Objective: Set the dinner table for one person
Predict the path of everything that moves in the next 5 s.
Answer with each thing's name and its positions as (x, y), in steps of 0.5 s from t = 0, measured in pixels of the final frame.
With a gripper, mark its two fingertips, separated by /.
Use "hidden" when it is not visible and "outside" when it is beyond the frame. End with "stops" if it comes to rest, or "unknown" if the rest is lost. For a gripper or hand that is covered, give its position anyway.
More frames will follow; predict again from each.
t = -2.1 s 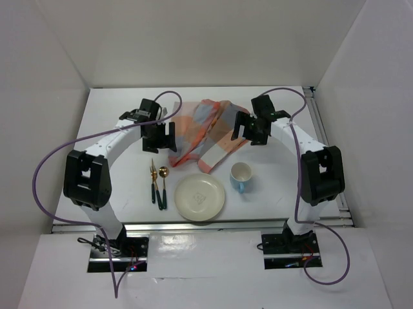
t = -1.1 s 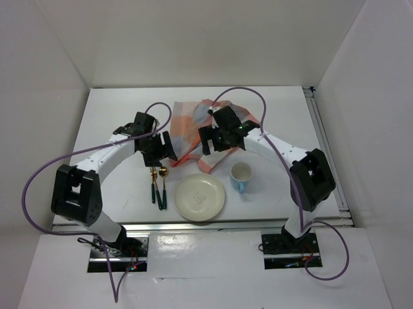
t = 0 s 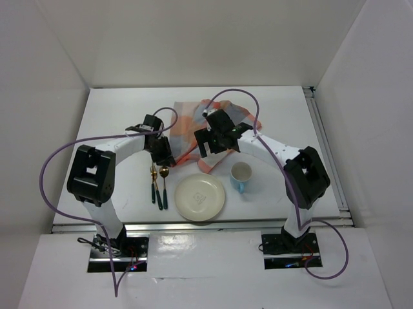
checkered cloth placemat: (210, 131) (210, 130) (210, 130) (212, 122) (211, 122) (211, 126) (212, 127) (212, 127) (216, 125) (218, 120) (217, 118)
robot's left gripper: (171, 165)/(175, 163) (175, 152)/(175, 152) (174, 150)/(174, 150) (169, 131)/(169, 131) (167, 98)/(167, 98) (159, 155)/(170, 144) (155, 154)/(167, 148) (169, 164)/(182, 157) (179, 153)/(191, 146) (178, 137)/(193, 131) (159, 155)/(171, 146)
robot's right gripper: (202, 154)/(220, 147) (198, 159)/(216, 151) (199, 169)/(215, 161) (215, 152)/(215, 152) (247, 100)/(247, 100) (248, 140)/(269, 143) (264, 137)/(273, 145) (253, 149)/(261, 163) (255, 152)/(257, 159) (257, 146)/(257, 146) (256, 147)/(256, 147)

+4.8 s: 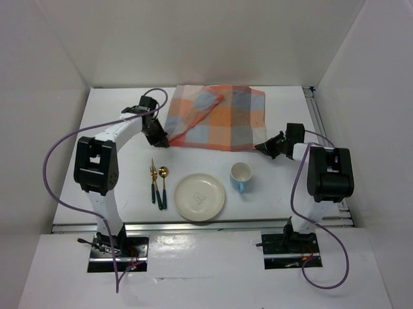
checkered cloth placemat: (217, 118) (217, 118) (217, 118) (217, 114) (218, 98) (213, 111) (210, 91) (208, 100) (206, 122) stops
robot's left gripper: (167, 147)/(169, 146) (164, 151)/(174, 144) (165, 141)/(171, 138) (166, 135)/(166, 135) (155, 73)/(155, 73) (145, 72)/(145, 72) (150, 60)/(150, 60) (147, 100)/(148, 94) (132, 127)/(134, 124) (168, 131)/(168, 131) (164, 140)/(164, 140)
robot's right gripper: (256, 147)/(256, 147) (256, 148)/(256, 148) (259, 148)/(259, 148) (261, 140)/(261, 140) (280, 76)/(280, 76) (282, 66)/(282, 66) (270, 59)/(270, 59) (260, 97)/(261, 99) (253, 128)/(266, 138) (253, 126)/(253, 126) (252, 144)/(252, 144)

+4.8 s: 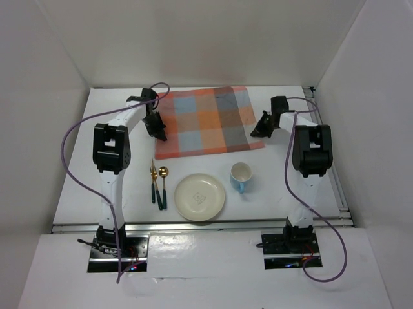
checkered cloth placemat: (206, 122) (207, 126) (207, 130) (207, 130) (207, 130) (207, 133) (206, 136) stops
robot's left gripper: (165, 139)/(165, 139) (163, 144)/(163, 144) (159, 136)/(160, 135) (170, 134)/(171, 133) (169, 150)/(169, 150) (168, 155)/(168, 155) (167, 156)/(167, 156) (165, 139)/(165, 139) (170, 143)/(175, 142) (170, 152)/(175, 151) (170, 152)/(175, 152)
robot's right gripper: (252, 135)/(252, 135) (253, 152)/(253, 152) (254, 127)/(269, 137) (258, 141)/(260, 142) (248, 153)/(248, 153) (247, 157)/(247, 157) (247, 164)/(247, 164) (243, 132)/(259, 140) (245, 154)/(264, 162) (244, 175)/(258, 180) (249, 176)/(252, 177)

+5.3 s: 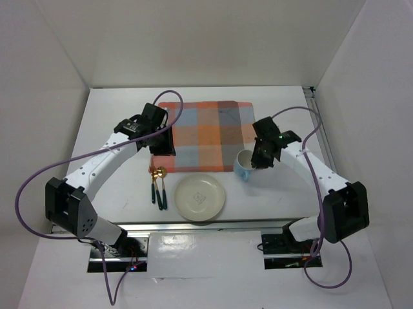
light blue mug: (245, 165) (241, 98) (244, 105) (243, 109) (242, 108) (241, 108) (241, 108) (241, 108) hidden hidden (241, 108)
cream plate: (199, 197) (199, 197) (199, 197) (199, 197) (199, 197) (199, 197) (199, 197) (201, 171) (205, 137) stops
robot's left gripper: (170, 154)/(175, 153) (169, 153)/(174, 153) (169, 156)/(174, 156) (165, 162)/(179, 161) (156, 163)/(171, 162) (146, 152)/(161, 149) (151, 153)/(165, 149) (151, 145)/(165, 142) (151, 151)/(164, 147) (152, 155)/(165, 152) (136, 152)/(150, 146)
robot's right gripper: (254, 166)/(255, 166) (249, 99)/(251, 99) (253, 109)/(254, 109) (241, 106)/(256, 112) (245, 98)/(262, 105) (223, 193)/(239, 196) (216, 194)/(225, 195) (225, 174)/(226, 174) (226, 135)/(226, 135) (217, 134)/(232, 142) (193, 150)/(208, 151)

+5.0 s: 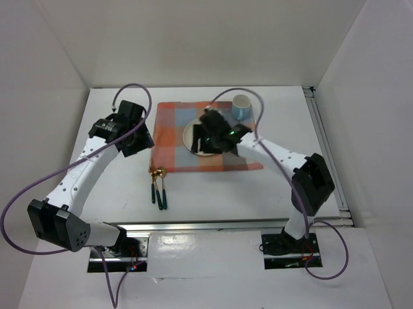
gold spoon with green handle: (163, 187) (164, 187) (170, 187) (191, 176) (231, 145) (241, 143) stops
gold knife with green handle: (153, 181) (153, 181) (153, 181) (153, 181) (153, 181) (153, 181) (153, 181) (154, 176) (173, 158) (229, 145) (240, 145)
robot's left gripper: (136, 152)/(150, 146) (117, 149)/(131, 141) (122, 153)/(134, 145) (126, 151)/(138, 144) (140, 165)/(153, 161) (142, 181)/(155, 177) (149, 185)/(154, 183) (149, 186)/(152, 185) (171, 161)/(174, 160) (230, 147)/(233, 146) (238, 150)/(241, 149)
robot's right gripper: (193, 150)/(207, 151) (162, 200)/(177, 193) (165, 197)/(171, 194) (187, 192)/(190, 191) (235, 150)/(238, 150) (238, 148)/(246, 149) (232, 139)/(250, 142) (236, 141)/(254, 144) (245, 138)/(264, 142) (272, 139)/(291, 150) (275, 148)/(294, 159)

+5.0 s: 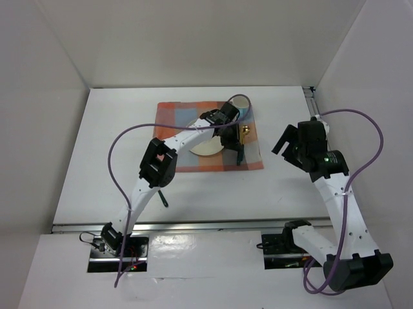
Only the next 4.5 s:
gold fork with green handle: (157, 187) (157, 187) (157, 187) (157, 187) (157, 187) (149, 162) (167, 134) (168, 139) stops
robot's left gripper: (238, 150)/(241, 149) (230, 152)/(242, 150) (180, 174)/(200, 169) (150, 198)/(162, 191) (160, 196)/(163, 194) (150, 170)/(154, 168) (165, 139)/(168, 139) (165, 147)/(171, 147) (159, 137)/(173, 137) (155, 146)/(169, 145)
robot's right gripper: (275, 148)/(294, 159) (275, 149)/(294, 160) (269, 152)/(287, 162) (262, 150)/(281, 160) (258, 151)/(277, 160) (258, 149)/(276, 158) (256, 150)/(274, 158) (256, 149)/(275, 158) stops

